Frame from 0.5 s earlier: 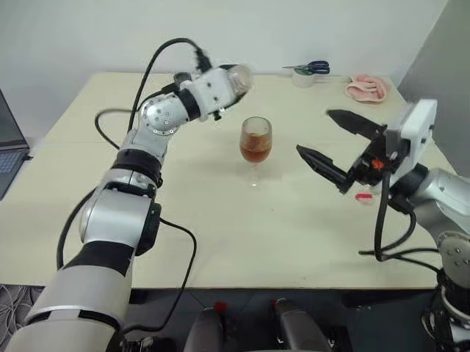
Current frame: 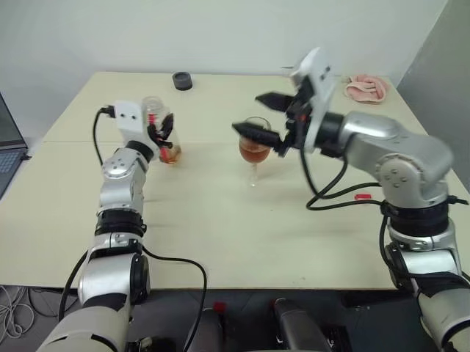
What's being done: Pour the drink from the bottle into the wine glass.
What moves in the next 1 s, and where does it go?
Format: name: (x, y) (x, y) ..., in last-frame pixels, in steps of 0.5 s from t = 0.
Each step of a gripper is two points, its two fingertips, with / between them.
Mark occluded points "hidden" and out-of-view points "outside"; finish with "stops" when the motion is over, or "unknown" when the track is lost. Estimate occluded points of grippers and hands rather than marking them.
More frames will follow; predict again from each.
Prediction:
clear plastic drink bottle: (162, 132) (149, 149) (147, 150)
left gripper: (145, 112)/(172, 114) (127, 128)/(162, 131) (115, 139)/(151, 144)
right gripper: (232, 125)/(256, 98) (221, 159)/(238, 131) (228, 162)/(242, 131)

